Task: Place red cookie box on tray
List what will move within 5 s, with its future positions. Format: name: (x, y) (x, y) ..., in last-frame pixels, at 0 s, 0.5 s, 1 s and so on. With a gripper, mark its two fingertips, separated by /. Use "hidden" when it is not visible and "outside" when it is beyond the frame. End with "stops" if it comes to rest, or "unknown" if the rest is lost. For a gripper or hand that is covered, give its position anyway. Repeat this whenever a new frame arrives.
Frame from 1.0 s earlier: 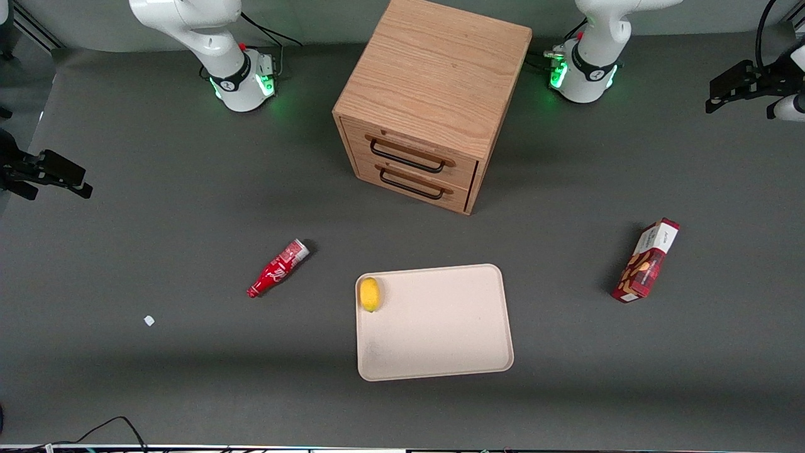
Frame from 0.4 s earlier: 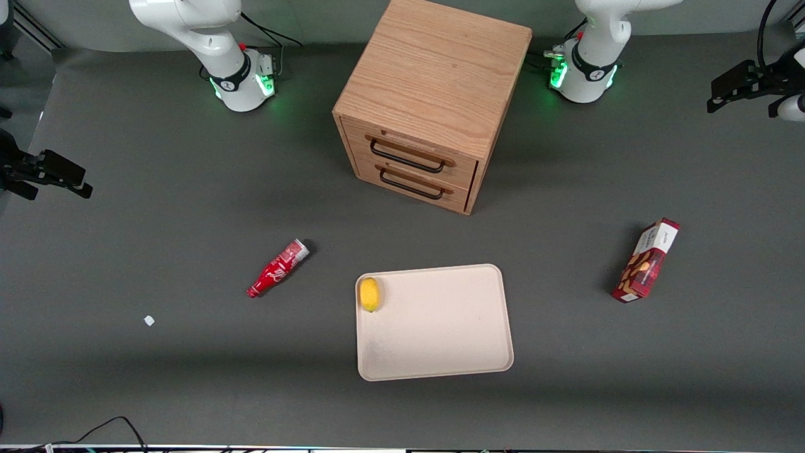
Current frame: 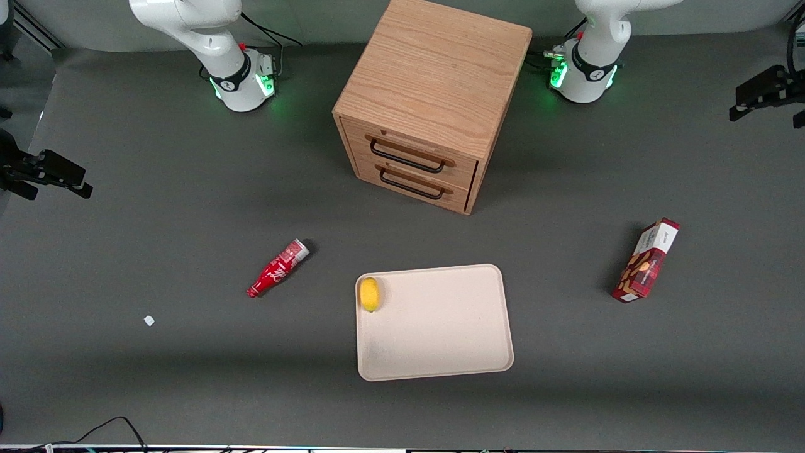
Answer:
red cookie box: (646, 260) (646, 260) (646, 260) (646, 260) (663, 252) (679, 244) (677, 242) (612, 260) (547, 278) (509, 294) (500, 306)
gripper: (733, 117)/(792, 124) (724, 173)/(770, 193) (659, 230)/(695, 248) (636, 252)/(669, 268) (637, 260)/(649, 266) (649, 263)/(657, 266) (692, 224)/(701, 228) (622, 190)/(632, 191) (525, 254)/(534, 253) (499, 303)/(507, 302) (494, 306)/(502, 306)

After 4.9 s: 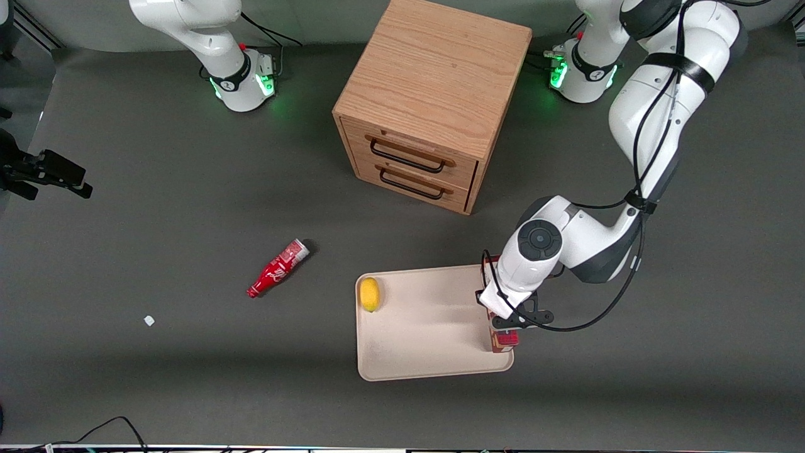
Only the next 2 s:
gripper: (494, 306)/(501, 305) (488, 308)/(509, 306) (483, 302)/(520, 295) (540, 235)/(586, 228) (675, 140)/(732, 139)

